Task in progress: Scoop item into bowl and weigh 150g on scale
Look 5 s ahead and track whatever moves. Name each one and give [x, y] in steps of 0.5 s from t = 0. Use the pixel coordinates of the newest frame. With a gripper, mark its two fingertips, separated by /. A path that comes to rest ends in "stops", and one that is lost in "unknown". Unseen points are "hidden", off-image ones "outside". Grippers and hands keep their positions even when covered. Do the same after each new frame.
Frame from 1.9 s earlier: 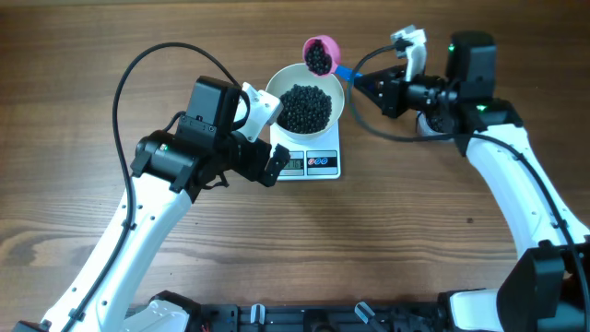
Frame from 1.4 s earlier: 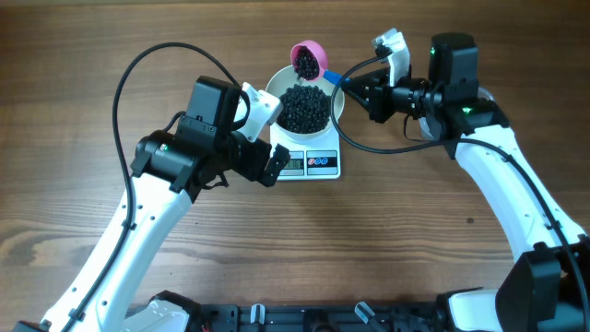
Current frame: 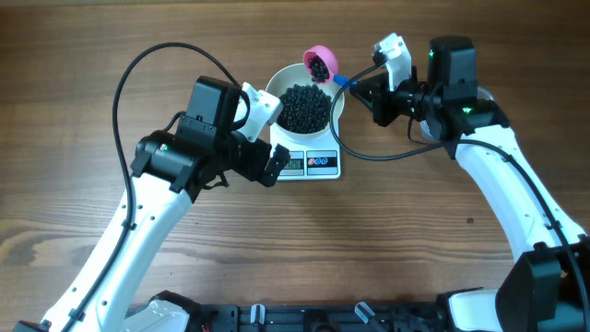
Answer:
pink scoop with blue handle: [328, 69] [328, 71] [328, 71] [326, 73] [318, 77] stops
robot's right gripper: [354, 87]/[355, 86] [354, 89]/[355, 87] [354, 89]/[355, 87] [353, 90]/[354, 89] [345, 93]/[346, 91] stops

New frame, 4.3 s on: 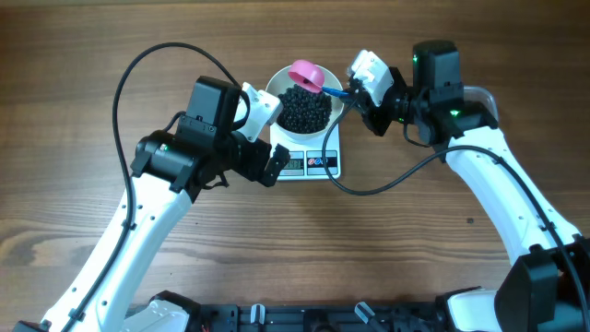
pink scoop with blue handle: [316, 80] [315, 81] [316, 65] [335, 47] [424, 41] [469, 69] [481, 107] [472, 112] [460, 116] [454, 118] [455, 115]
robot's right gripper: [344, 96]/[345, 94] [344, 96]/[345, 94] [344, 95]/[345, 93] [347, 62]/[348, 61] [441, 44]/[443, 44] [494, 93]/[496, 93] [494, 122]/[496, 122] [484, 126]/[486, 126] [471, 132]/[473, 132] [465, 131]/[466, 131] [468, 125]/[469, 125]

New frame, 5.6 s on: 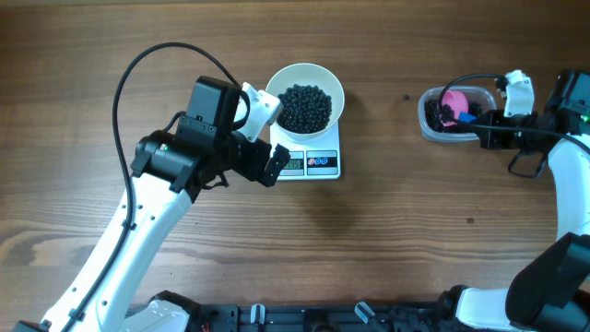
pink scoop with blue handle: [460, 112] [466, 101] [455, 102] [419, 82] [382, 63] [342, 56] [318, 70] [322, 69] stops
robot's right gripper: [474, 124]/[476, 124] [479, 115]/[481, 115] [469, 116]/[471, 116] [457, 103]/[459, 103] [426, 78]/[426, 78] [371, 77]/[372, 76] [347, 87]/[349, 86] stops

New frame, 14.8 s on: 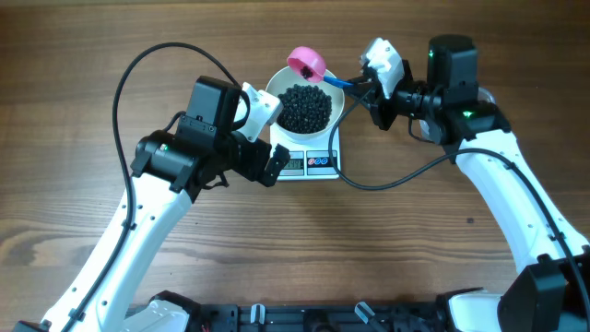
pink scoop with blue handle: [316, 70] [317, 67] [317, 67] [317, 68] [317, 69] [318, 66] [319, 61] [336, 53] [413, 39] [474, 75] [483, 106]
robot's right gripper: [347, 86]/[348, 85] [348, 84]/[349, 82] [348, 84]/[349, 83] [347, 86]/[348, 84] [347, 86]/[348, 84] [346, 82]/[348, 80] [346, 80]/[348, 79] [355, 71]/[356, 70] [446, 58]/[448, 58] [492, 96]/[492, 97] [500, 123]/[501, 125]

